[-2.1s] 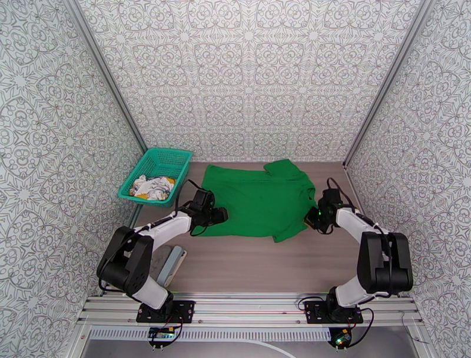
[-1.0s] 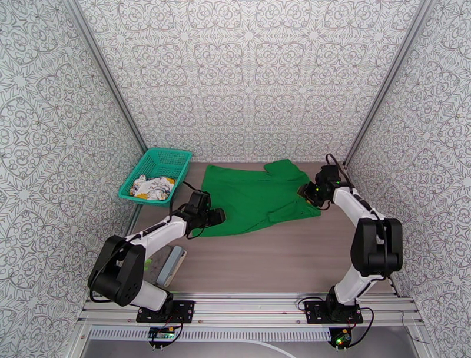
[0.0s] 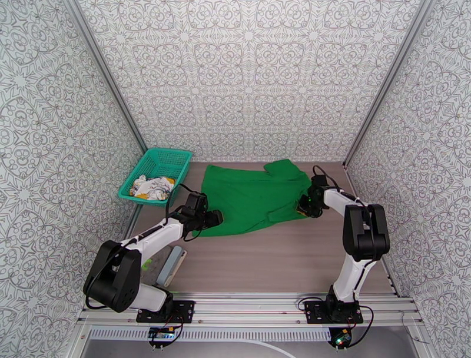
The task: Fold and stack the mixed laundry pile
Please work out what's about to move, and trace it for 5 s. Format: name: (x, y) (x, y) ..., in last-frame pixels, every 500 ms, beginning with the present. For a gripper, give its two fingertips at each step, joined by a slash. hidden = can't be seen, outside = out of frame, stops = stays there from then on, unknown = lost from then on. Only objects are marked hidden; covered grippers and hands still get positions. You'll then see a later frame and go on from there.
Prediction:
green t-shirt: (253, 197) (254, 198) (258, 202) (262, 206) (262, 207) (262, 207) (262, 207) (262, 207) (262, 207) (262, 207) (263, 211)
left gripper: (222, 221)/(221, 214) (221, 222)/(219, 214) (218, 226)/(216, 219) (213, 233)/(211, 226) (205, 238)/(203, 231) (205, 235)/(202, 228) (206, 234)/(202, 227) (207, 233)/(203, 226) (205, 232)/(204, 230) stops
right gripper: (297, 210)/(302, 214) (302, 211)/(304, 214) (307, 228)/(309, 231) (310, 250)/(314, 254) (307, 243)/(316, 252) (304, 242)/(317, 254) (305, 250)/(318, 264) (305, 258)/(316, 269) (307, 258)/(312, 263) (310, 252)/(312, 255) (315, 259)/(317, 262)

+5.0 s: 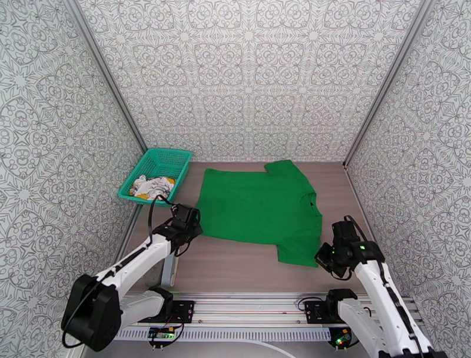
green t-shirt: (263, 211) (262, 208) (260, 205) (259, 202) stops
left gripper: (202, 233)/(200, 230) (201, 230)/(200, 227) (201, 227)/(199, 224) (200, 224)/(199, 221) (202, 219)/(201, 216) (204, 214)/(202, 211) (204, 214)/(202, 210) (208, 216)/(206, 210) (212, 216)/(208, 209) (213, 211)/(209, 203) (214, 208)/(210, 200)
right gripper: (315, 259)/(317, 262) (312, 240)/(314, 243) (308, 221)/(310, 224) (305, 201)/(307, 204) (306, 197)/(308, 200) (306, 193)/(309, 196) (305, 193)/(308, 198) (305, 192)/(312, 200) (305, 192)/(314, 203) (302, 199)/(311, 210) (291, 205)/(302, 215)

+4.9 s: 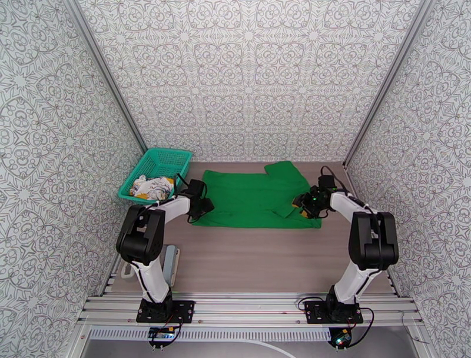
green t-shirt: (259, 200) (259, 200) (258, 200) (258, 200) (258, 200) (261, 205) (263, 222) stops
left gripper: (214, 208)/(210, 200) (214, 208)/(210, 200) (213, 209)/(210, 201) (213, 208)/(209, 200) (221, 211)/(219, 202) (223, 218)/(221, 210) (225, 234)/(223, 226) (227, 226)/(225, 218) (226, 224)/(225, 216) (223, 207)/(221, 199) (219, 194)/(218, 186)
right gripper: (293, 205)/(303, 215) (285, 207)/(295, 217) (286, 196)/(289, 200) (282, 180)/(291, 189) (294, 204)/(304, 212) (304, 218)/(315, 228) (309, 236)/(321, 247) (300, 232)/(313, 243) (288, 226)/(300, 236) (288, 205)/(298, 212) (287, 188)/(296, 192)

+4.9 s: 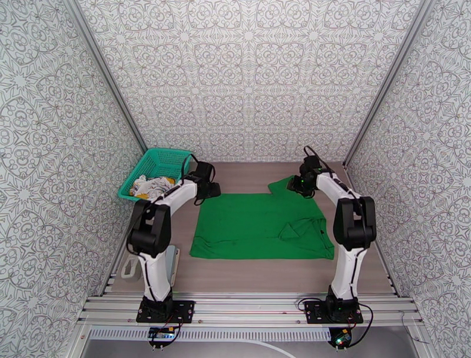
left gripper: (220, 194)/(219, 186) (213, 193)/(211, 185) (212, 192)/(210, 184) (214, 188)/(212, 180) (215, 187)/(214, 181) (214, 189)/(213, 186) (213, 189)/(212, 187) (211, 191)/(210, 188) (209, 194)/(209, 191) (208, 198)/(207, 195) (207, 203)/(206, 199)
right gripper: (287, 189)/(296, 193) (289, 181)/(298, 185) (294, 182)/(305, 188) (297, 180)/(308, 186) (296, 180)/(303, 183) (295, 181)/(299, 183) (297, 178)/(299, 180) (300, 177)/(302, 180) (305, 182)/(307, 184) (310, 187)/(312, 189) (313, 194)/(316, 197)

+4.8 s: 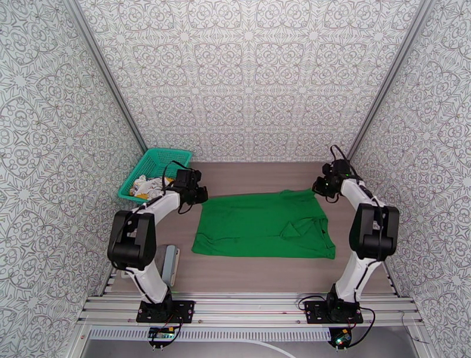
left gripper: (207, 200)/(206, 197) (206, 207)/(206, 202) (206, 214)/(205, 208) (209, 216)/(208, 209) (219, 217)/(218, 210) stops
right gripper: (312, 189)/(314, 192) (315, 200)/(317, 203) (317, 210)/(320, 214) (302, 208)/(306, 211) (283, 202)/(288, 205) (286, 207)/(290, 209) (290, 219)/(293, 221) (299, 222)/(302, 225) (309, 210)/(312, 212) (308, 214)/(311, 217) (311, 225)/(314, 228)

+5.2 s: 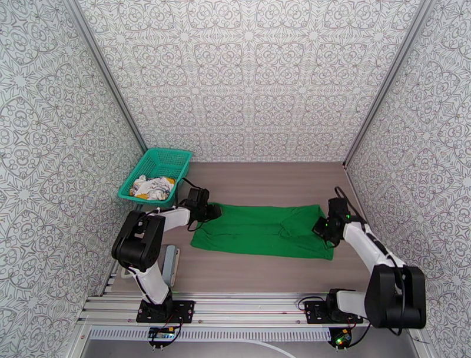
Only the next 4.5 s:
left gripper: (221, 215)/(219, 209) (221, 214)/(219, 209) (224, 205)/(222, 198) (217, 204)/(215, 198) (218, 207)/(217, 200) (221, 217)/(220, 210) (230, 253)/(231, 245) (236, 247)/(237, 239) (233, 245)/(235, 236) (243, 260)/(245, 251)
right gripper: (313, 230)/(316, 233) (312, 227)/(317, 232) (308, 212)/(318, 220) (311, 209)/(321, 217) (306, 214)/(318, 225) (298, 216)/(309, 229) (288, 190)/(299, 199) (284, 182)/(296, 189) (291, 199)/(302, 203) (288, 195)/(299, 199)

